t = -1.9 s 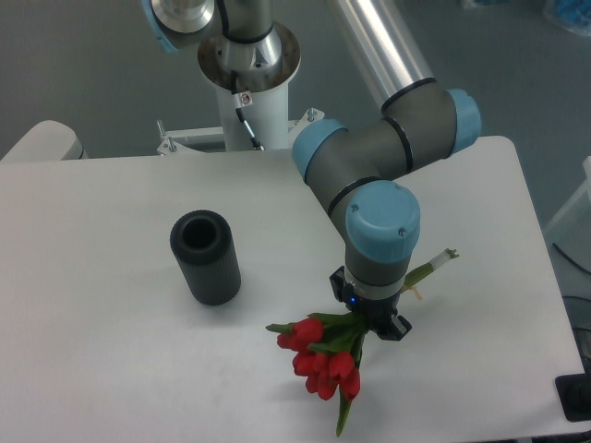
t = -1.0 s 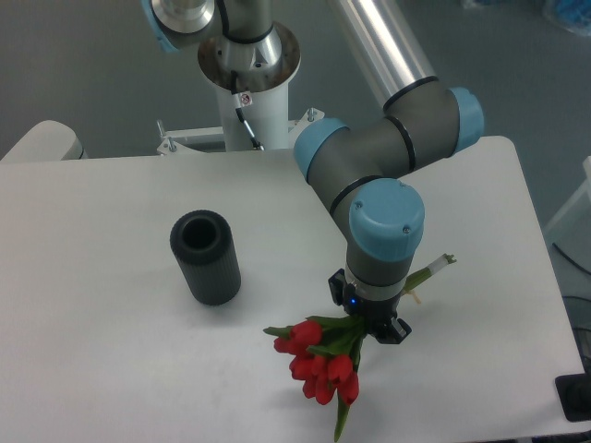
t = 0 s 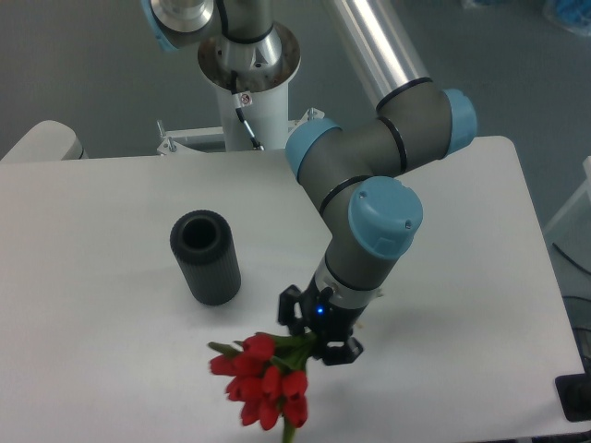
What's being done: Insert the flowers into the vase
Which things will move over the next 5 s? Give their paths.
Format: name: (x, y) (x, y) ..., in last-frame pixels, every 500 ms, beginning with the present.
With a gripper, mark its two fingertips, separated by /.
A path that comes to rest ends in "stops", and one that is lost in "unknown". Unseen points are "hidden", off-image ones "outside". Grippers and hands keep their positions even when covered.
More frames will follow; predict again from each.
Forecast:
red tulip bouquet: (281, 364) (212, 374) (187, 325) (219, 265) (248, 210) (248, 191) (227, 181) (217, 180) (208, 179) (202, 183) (196, 188)
gripper: (309, 357)/(301, 349) (219, 373)/(210, 364) (179, 335)/(170, 323) (201, 280)/(191, 267) (224, 244)/(213, 230) (224, 228)/(214, 215) (207, 218)/(197, 206) (200, 215)/(190, 203) (194, 216)/(185, 204) (191, 221)/(181, 209) (188, 224)/(178, 210)

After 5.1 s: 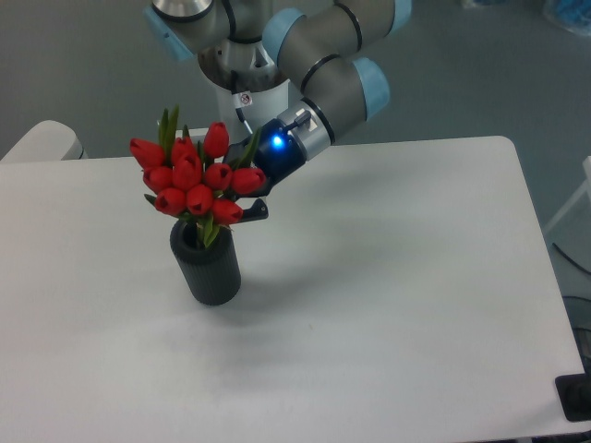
red tulip bouquet: (195, 188) (192, 197) (187, 209) (184, 220) (181, 230) stops
gripper: (188, 224)/(178, 210) (188, 232)/(178, 217) (186, 244)/(174, 226) (191, 249)/(172, 219) (201, 253)/(173, 210) (218, 254)/(185, 208) (255, 252)/(219, 209) (295, 257)/(253, 215) (393, 294)/(349, 258) (420, 312)/(380, 273) (425, 329)/(390, 286)

